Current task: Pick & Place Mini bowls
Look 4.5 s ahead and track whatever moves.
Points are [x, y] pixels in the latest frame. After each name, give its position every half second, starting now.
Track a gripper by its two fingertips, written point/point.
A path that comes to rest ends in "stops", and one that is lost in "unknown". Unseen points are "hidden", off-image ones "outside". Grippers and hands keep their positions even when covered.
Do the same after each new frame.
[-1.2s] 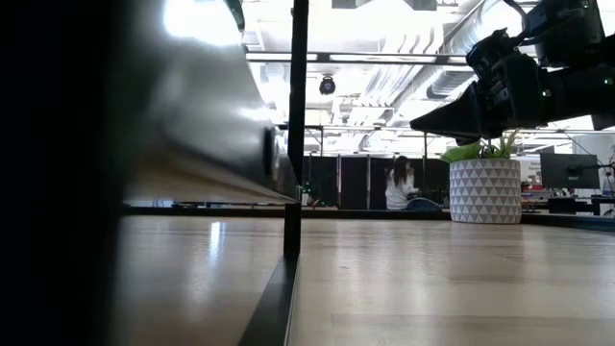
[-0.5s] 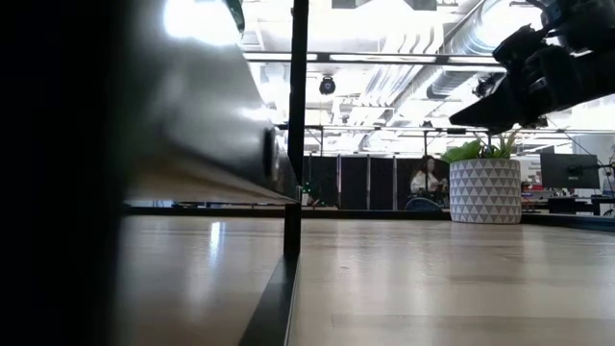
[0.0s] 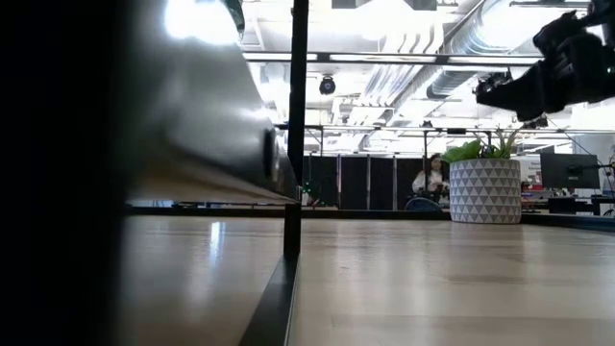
robot's left gripper: [193, 103]/[193, 103] [174, 100]/[174, 100] [167, 98]/[167, 98] stops
robot's right gripper: [477, 99]/[477, 99] [475, 95]/[475, 95] [467, 104]/[467, 104] stops

